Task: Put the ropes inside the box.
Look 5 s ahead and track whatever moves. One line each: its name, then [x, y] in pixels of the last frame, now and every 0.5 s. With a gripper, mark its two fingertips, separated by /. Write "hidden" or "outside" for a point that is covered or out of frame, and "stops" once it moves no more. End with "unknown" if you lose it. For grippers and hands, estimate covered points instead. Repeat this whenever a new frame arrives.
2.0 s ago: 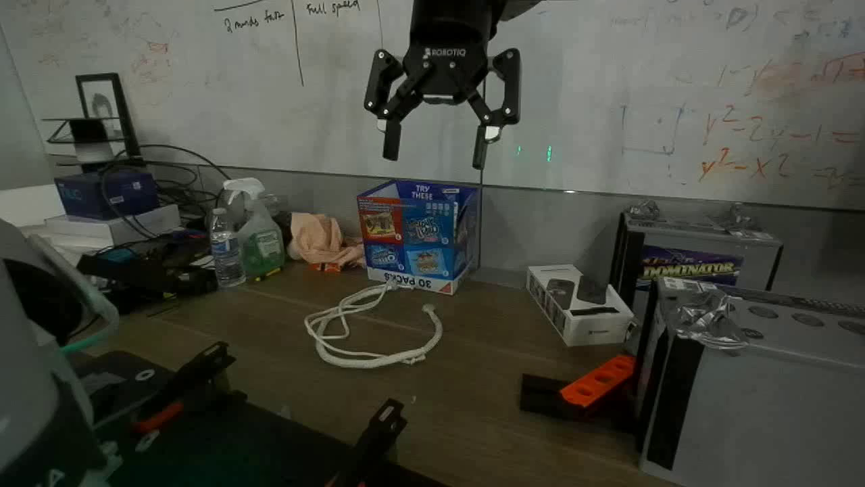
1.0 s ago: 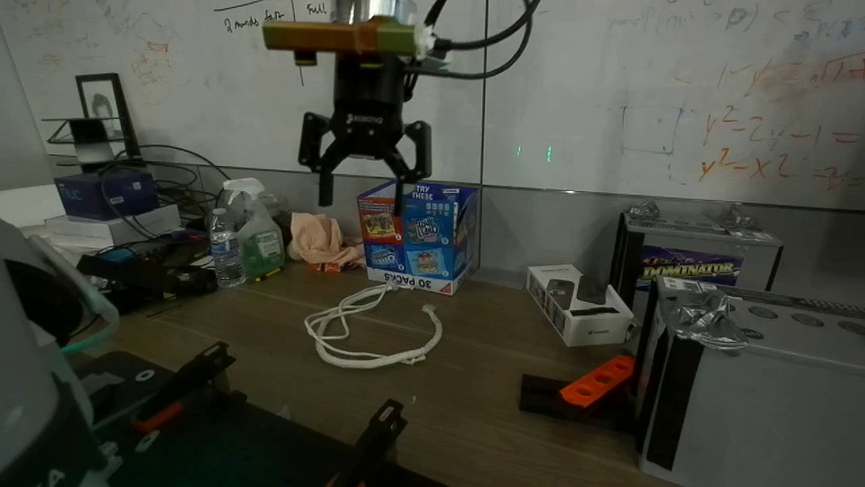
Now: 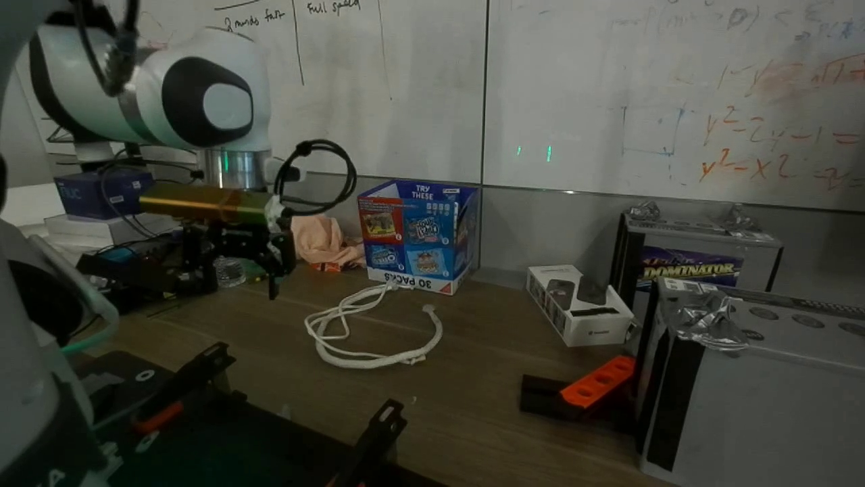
gripper: [272, 296]/[214, 291] [285, 304]/[232, 303] [316, 307]/[269, 309] [337, 322]/[293, 326] [344, 317]/[301, 322] [357, 314]/[316, 319] [363, 315]/[321, 320] stops

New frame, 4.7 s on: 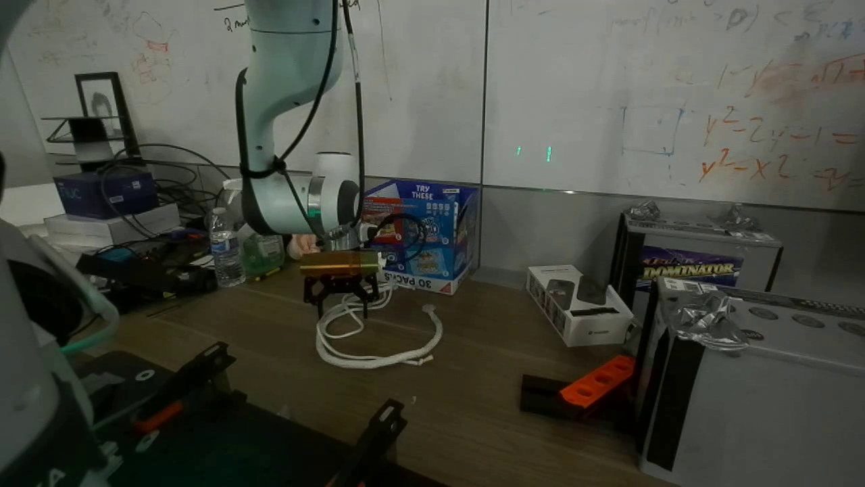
thick white rope: [374, 331] [377, 333] [377, 333] [379, 326] [391, 280] [393, 195] [411, 130] [402, 117] [404, 140] [402, 152] [400, 130]
thin white rope: [359, 321] [362, 321] [359, 322] [359, 314] [373, 251] [395, 147] [407, 81] [409, 74] [406, 101] [402, 114] [404, 93]
gripper: [364, 316]/[323, 319] [360, 317]/[329, 319] [342, 319]/[334, 320] [333, 315]/[328, 315] [368, 224]/[363, 225] [397, 112]/[392, 114] [409, 33]/[405, 36] [414, 20]/[411, 23] [412, 53]/[410, 56] [407, 71]/[404, 72] [410, 48]/[408, 49]

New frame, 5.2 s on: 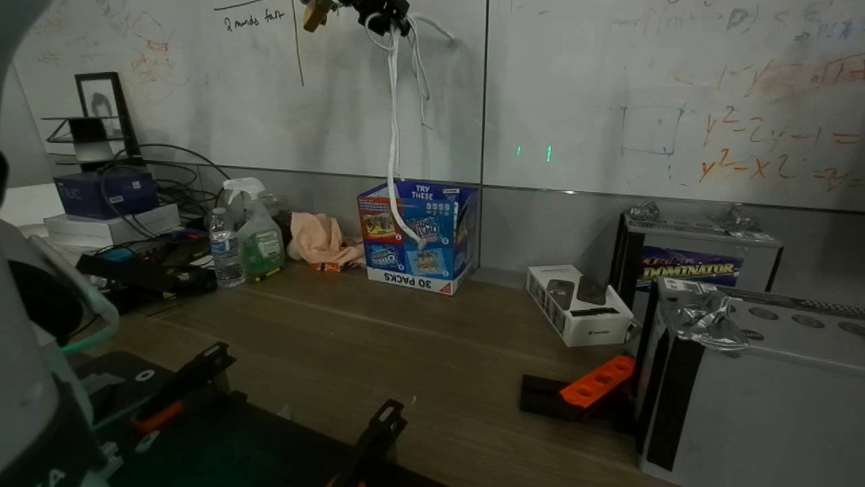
thick white rope: [403, 118] [396, 86] [395, 65] [411, 82] [421, 114] [422, 151] [414, 175] [407, 193] [409, 204] [411, 215] [411, 226]
thin white rope: [407, 81] [403, 43] [403, 24] [415, 40] [422, 76] [422, 127] [414, 156] [403, 173] [402, 185] [402, 196] [400, 206]
gripper: [411, 30]/[409, 32] outside outside outside [429, 29]/[427, 31] [433, 83]/[430, 85] [424, 119]/[421, 121] [410, 147]/[407, 148] [411, 165]/[408, 166] [414, 178]/[411, 178] [407, 191]/[404, 192]

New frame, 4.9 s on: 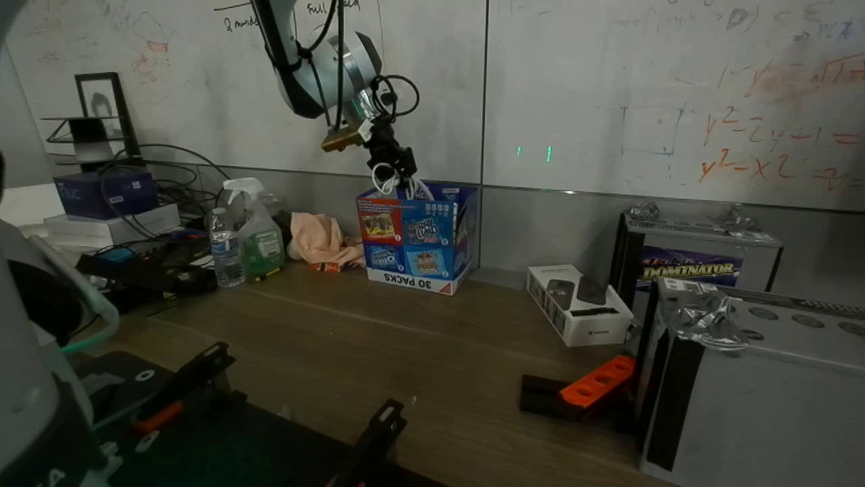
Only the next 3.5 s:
gripper: [408, 190]/[405, 190] [407, 197]/[404, 197] [419, 195]/[404, 197] [439, 167]/[409, 177] [448, 120]/[406, 130] [468, 96]/[411, 97] [473, 29]/[396, 31] [449, 11]/[360, 15]

